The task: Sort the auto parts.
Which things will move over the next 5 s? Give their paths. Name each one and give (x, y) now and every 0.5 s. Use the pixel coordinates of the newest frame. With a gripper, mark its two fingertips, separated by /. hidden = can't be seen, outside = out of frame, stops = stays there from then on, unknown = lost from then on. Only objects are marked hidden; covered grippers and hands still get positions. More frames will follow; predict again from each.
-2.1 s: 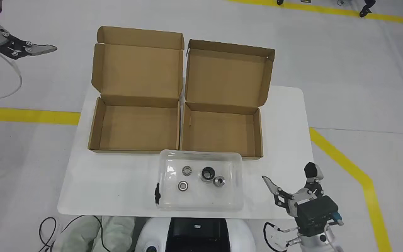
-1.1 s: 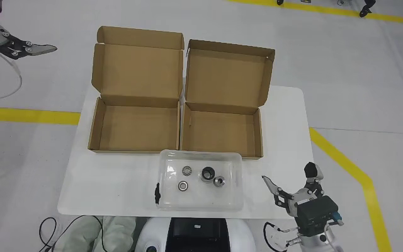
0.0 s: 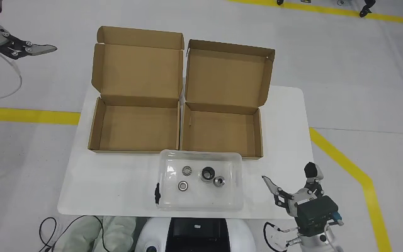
robot's right gripper: (262, 178)/(312, 162) (249, 169)/(293, 147) (220, 167)/(253, 137) (216, 170)/(246, 139) (211, 174)/(237, 139) (200, 193)/(216, 152) (201, 192)/(214, 157) (200, 193)/(214, 161) (200, 191)/(212, 163) (201, 186)/(210, 165) (200, 179)/(204, 167)

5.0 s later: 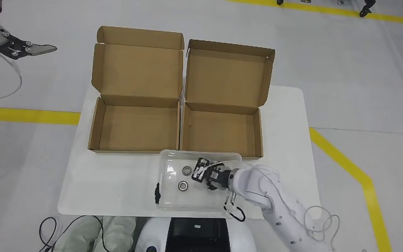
large dark splined cylinder: hidden (191, 166) (184, 148) (183, 123) (188, 109) (192, 112) (201, 115) (208, 115) (210, 118) (201, 127) (203, 127)
robot's right gripper: (200, 179)/(204, 167) (189, 174)/(193, 161) (181, 158)/(185, 143) (180, 136)/(186, 117) (182, 124)/(190, 100) (192, 124)/(201, 99) (197, 130)/(205, 110) (204, 114)/(213, 100) (204, 123)/(212, 113) (196, 131)/(203, 123) (197, 130)/(205, 122)

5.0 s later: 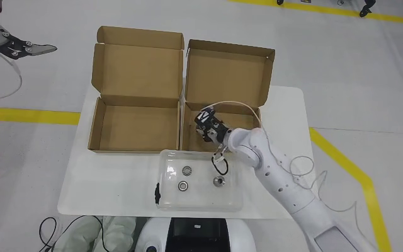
robot's right gripper: (197, 130)/(205, 122) (198, 130)/(205, 123) (192, 132)/(209, 115) (188, 135)/(205, 113) (190, 152)/(205, 126) (205, 176)/(219, 149) (210, 195)/(221, 170) (211, 193)/(221, 173) (212, 194)/(222, 174) (212, 193)/(221, 176) (214, 185)/(217, 180)

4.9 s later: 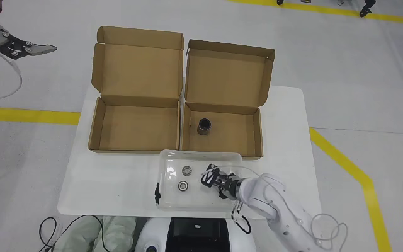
small silver splined cylinder: hidden hidden (195, 158) (189, 138) (182, 118) (179, 97) (187, 81) (197, 93) (203, 111) (212, 115) (220, 123)
robot's right gripper: (215, 186)/(218, 181) (204, 178)/(207, 173) (189, 163)/(192, 157) (177, 151)/(180, 144) (172, 131)/(175, 122) (175, 108)/(180, 97) (183, 89)/(188, 76) (192, 102)/(197, 91) (200, 118)/(204, 109) (205, 120)/(210, 113) (216, 127)/(221, 122)

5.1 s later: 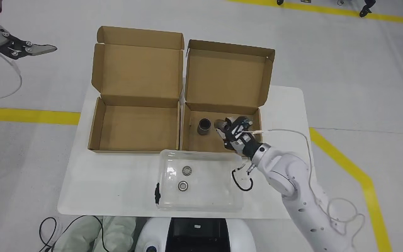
robot's right gripper: (217, 129)/(221, 124) (216, 136)/(220, 132) (216, 135)/(220, 132) (216, 133)/(220, 130) (212, 135)/(224, 125) (203, 133)/(215, 121) (184, 157)/(193, 140) (178, 170)/(185, 153) (178, 170)/(185, 153) (178, 176)/(185, 159) (182, 184)/(188, 167)

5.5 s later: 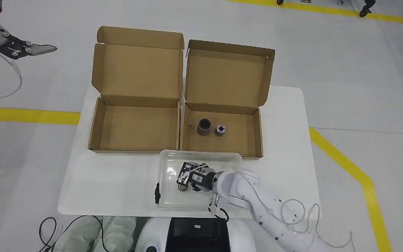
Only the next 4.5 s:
robot's right gripper: (184, 182)/(190, 166) (183, 179)/(189, 164) (185, 172)/(186, 170) (183, 170)/(184, 168) (187, 177)/(191, 168) (184, 184)/(193, 162) (185, 180)/(192, 164) (188, 171)/(189, 169) (180, 171)/(182, 168) (174, 166)/(175, 162)

